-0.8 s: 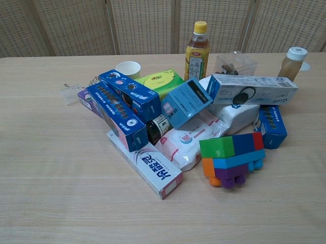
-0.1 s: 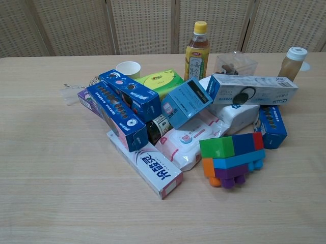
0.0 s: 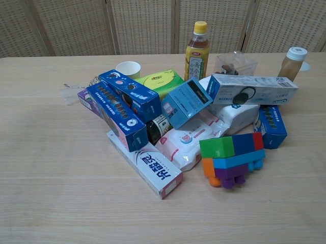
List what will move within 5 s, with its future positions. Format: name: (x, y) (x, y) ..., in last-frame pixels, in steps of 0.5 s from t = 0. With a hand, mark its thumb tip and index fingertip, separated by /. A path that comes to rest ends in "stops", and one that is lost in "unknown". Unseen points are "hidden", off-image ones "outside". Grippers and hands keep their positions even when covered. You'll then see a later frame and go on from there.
small clear plastic cup: (71, 95) (71, 95) (71, 95) (70, 96) (69, 98) (69, 99) (64, 103) (62, 109) (64, 114) (68, 121) (70, 122)
five-fingered robot hand: outside (41, 110)/(63, 77) (56, 117)/(77, 86) (48, 129)/(75, 96) (25, 122)/(54, 85) (49, 119)/(73, 85) (43, 136)/(72, 102) (32, 136)/(66, 99) (44, 133)/(69, 98) (62, 134)/(83, 99) (72, 135)/(92, 101)

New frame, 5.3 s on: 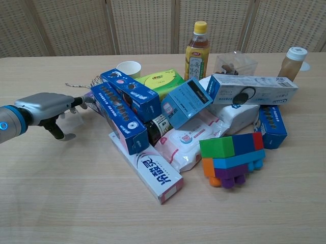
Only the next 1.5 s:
small clear plastic cup: (70, 121) (62, 132) (42, 108) (14, 27)
five-fingered robot hand: (74, 136)/(95, 102) (71, 134)/(74, 127) (57, 110)/(58, 103) (23, 25)/(32, 19)

